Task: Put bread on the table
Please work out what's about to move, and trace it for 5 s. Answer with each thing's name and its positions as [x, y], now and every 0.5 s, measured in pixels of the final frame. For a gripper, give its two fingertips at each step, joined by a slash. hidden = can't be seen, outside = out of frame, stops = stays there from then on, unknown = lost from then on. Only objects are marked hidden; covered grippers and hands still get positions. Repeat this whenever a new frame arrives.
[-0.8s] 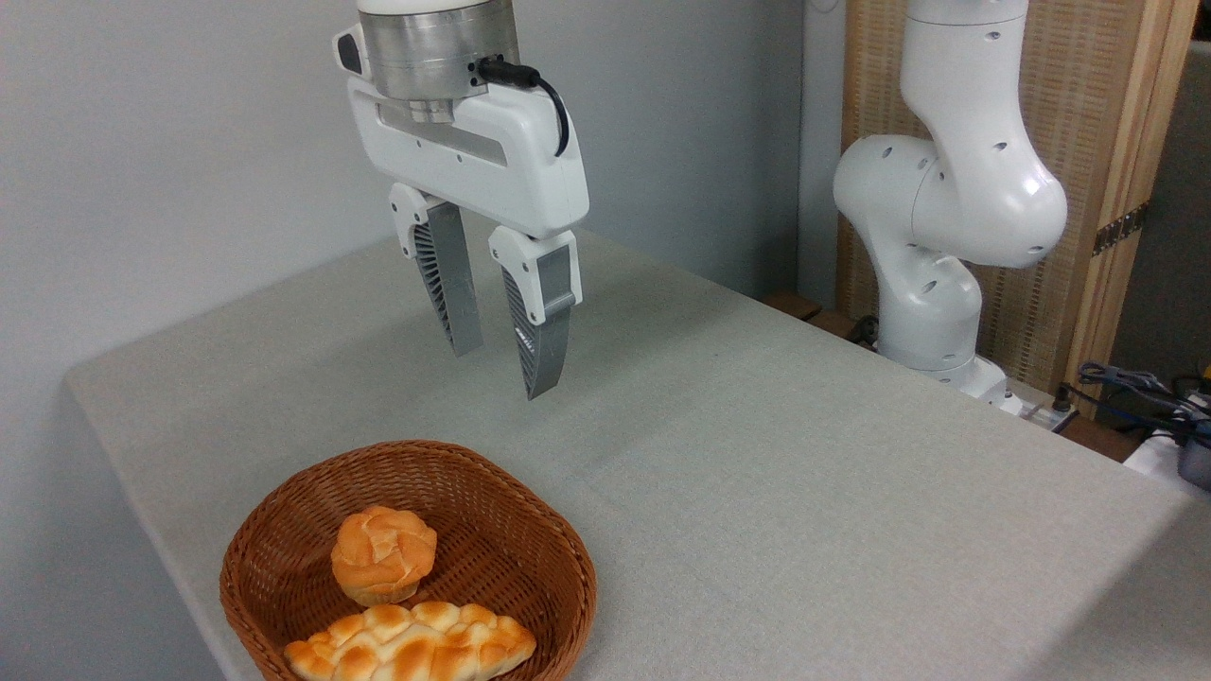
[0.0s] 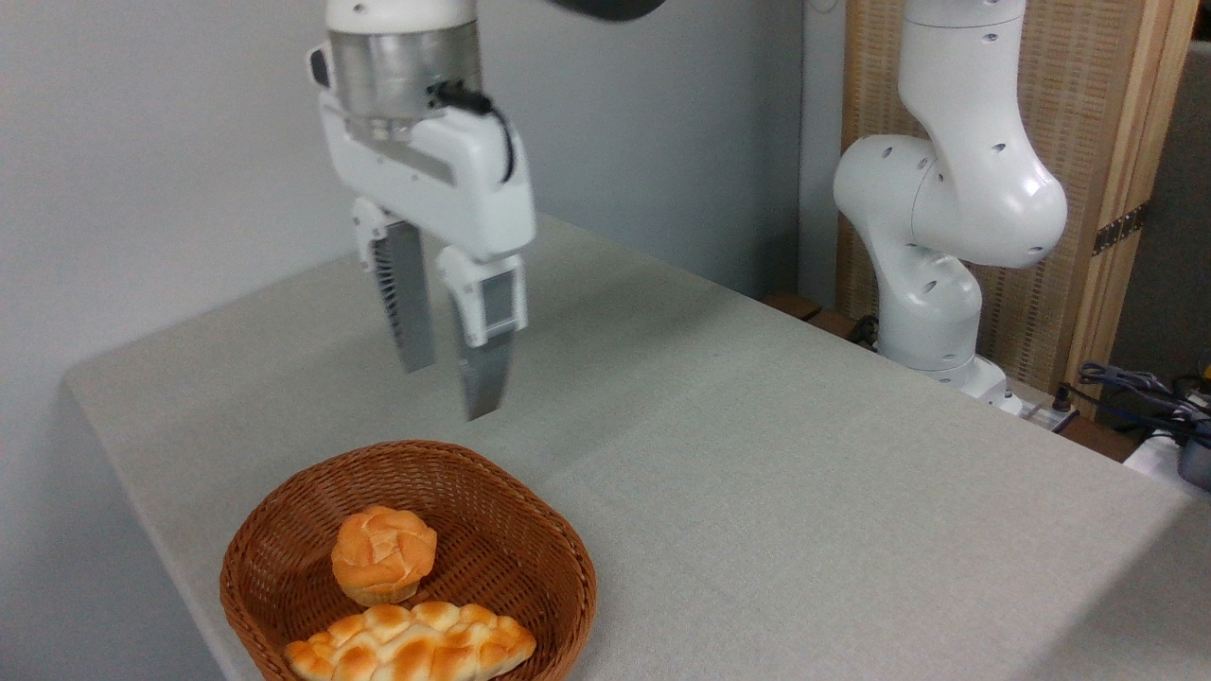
round orange bread roll: [384, 554] [384, 554] [382, 554] [380, 554] [375, 550] [341, 520] [471, 439] [577, 422] [600, 423] [602, 429] [605, 436]
robot gripper: [418, 369]/[482, 414] [335, 435]/[376, 490] [350, 483]/[369, 528] [361, 523]/[362, 556] [356, 526]/[354, 543] [327, 484]/[325, 501] [448, 403]/[452, 420] [549, 393]/[558, 409] [539, 379]/[564, 400] [500, 364]/[546, 391] [462, 349]/[528, 382]

